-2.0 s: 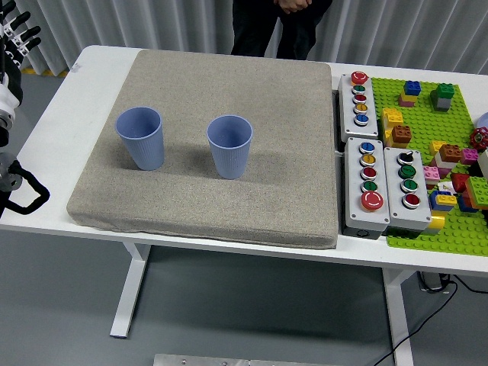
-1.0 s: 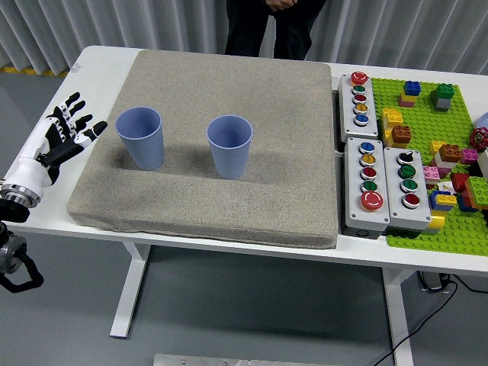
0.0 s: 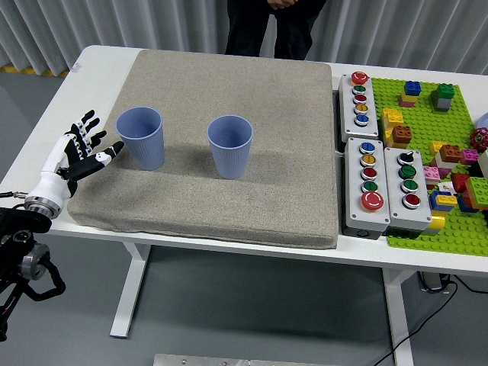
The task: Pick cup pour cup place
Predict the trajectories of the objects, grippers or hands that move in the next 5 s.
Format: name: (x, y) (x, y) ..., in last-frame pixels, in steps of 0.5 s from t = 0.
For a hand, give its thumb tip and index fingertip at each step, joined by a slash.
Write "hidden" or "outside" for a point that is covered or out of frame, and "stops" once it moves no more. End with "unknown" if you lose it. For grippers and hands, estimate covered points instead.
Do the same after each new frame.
white and black robot hand: (122, 143)/(93, 112) (124, 145)/(96, 114) (129, 148)/(101, 117) (135, 152)/(109, 120) (139, 150)/(115, 121) (146, 147)/(121, 122) (153, 147)/(126, 123) (155, 146)/(127, 123) (155, 146)/(128, 123) (157, 143)/(129, 122) (160, 143)/(133, 123)

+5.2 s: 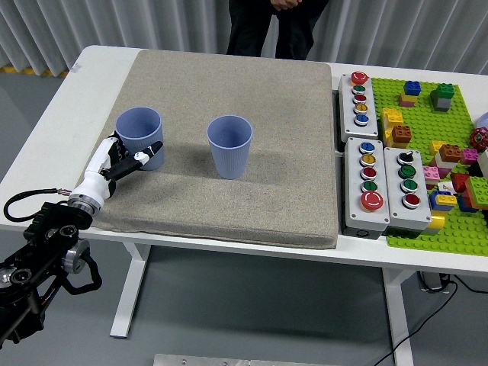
blue ribbed plastic cup: (142, 138) (142, 138) (142, 138) (142, 138) (144, 138) (146, 140) (147, 143) (149, 124) (161, 104) (180, 97) (194, 98)
white and black robot hand: (162, 143)/(135, 124) (163, 142)/(137, 123) (163, 144)/(137, 124) (164, 146)/(138, 124) (166, 146)/(140, 122) (168, 146)/(141, 122) (169, 146)/(142, 122) (172, 133)/(143, 102) (183, 122)/(157, 79) (198, 121)/(182, 71) (209, 125)/(204, 73)

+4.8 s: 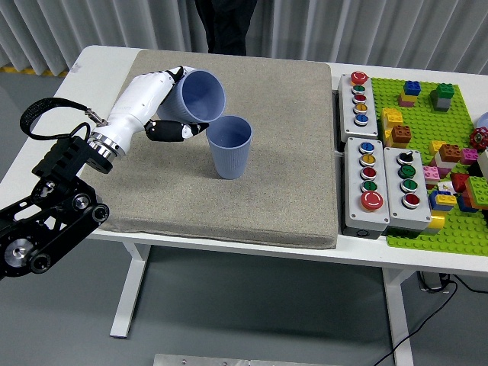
blue ribbed plastic cup: (191, 98) (198, 98) (196, 102) (197, 102) (199, 103) (204, 104) (204, 100) (207, 92) stops
white and black robot hand: (207, 125)/(198, 72) (212, 125)/(212, 73) (208, 127)/(213, 79) (209, 125)/(216, 79) (210, 125)/(218, 78) (213, 127)/(222, 81) (213, 124)/(223, 76) (215, 116)/(226, 68) stops
human hand: outside outside outside (277, 0)/(278, 5) (286, 2)/(287, 8) (293, 7)/(295, 16) (281, 8)/(284, 18) (281, 8)/(284, 17) (282, 7)/(285, 16) (283, 4)/(285, 12) (280, 0)/(282, 4)

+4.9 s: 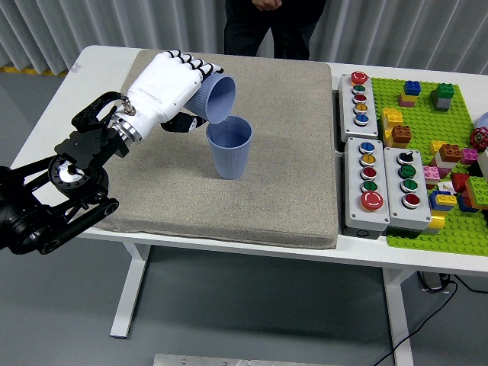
blue ribbed plastic cup: (204, 95) (205, 92) (205, 91) (204, 90) (202, 90) (196, 85) (171, 79) (135, 92) (145, 118) (144, 126) (141, 137)
white and black robot hand: (211, 117)/(223, 70) (213, 116)/(224, 68) (212, 114)/(224, 66) (212, 114)/(223, 66) (210, 113)/(219, 65) (210, 109)/(203, 59) (192, 97)/(164, 56) (160, 94)/(122, 73) (170, 124)/(136, 95) (169, 130)/(134, 102) (167, 134)/(130, 110)
human hand: (278, 0)/(280, 5) (288, 0)/(290, 2) (295, 0)/(296, 4) (297, 2)/(299, 9) (289, 5)/(291, 15) (287, 11)/(291, 21) (302, 16)/(306, 27) (325, 21)/(327, 32) (329, 24)/(331, 36) (316, 28)/(318, 39) (311, 28)/(314, 39)

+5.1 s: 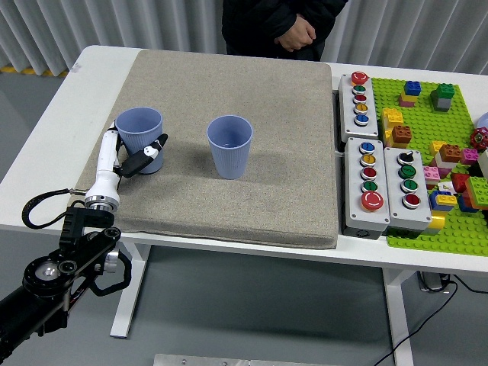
white and black robot hand: (166, 136)/(130, 111) (168, 138)/(135, 109) (165, 145)/(133, 114) (166, 149)/(132, 119) (159, 153)/(123, 121) (139, 149)/(100, 110) (103, 89)/(64, 57) (61, 20)/(40, 0) (14, 31)/(22, 0) (1, 43)/(14, 0) (0, 50)/(9, 0)
human hand: (311, 28)/(313, 39) (318, 24)/(320, 35) (319, 24)/(322, 35) (320, 26)/(322, 37) (321, 28)/(323, 39) (321, 29)/(323, 40) (320, 29)/(322, 40) (317, 28)/(320, 40) (316, 29)/(318, 41) stops

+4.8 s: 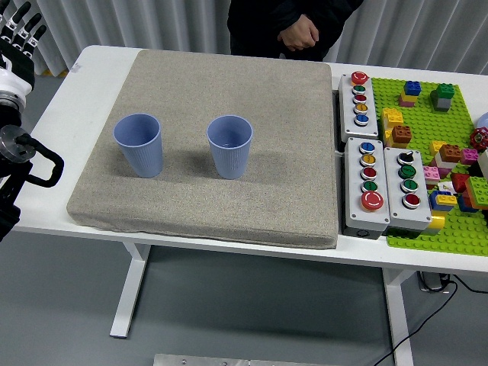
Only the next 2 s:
white and black robot hand: (0, 50)/(11, 0) (0, 51)/(7, 0) (0, 51)/(2, 0) stops

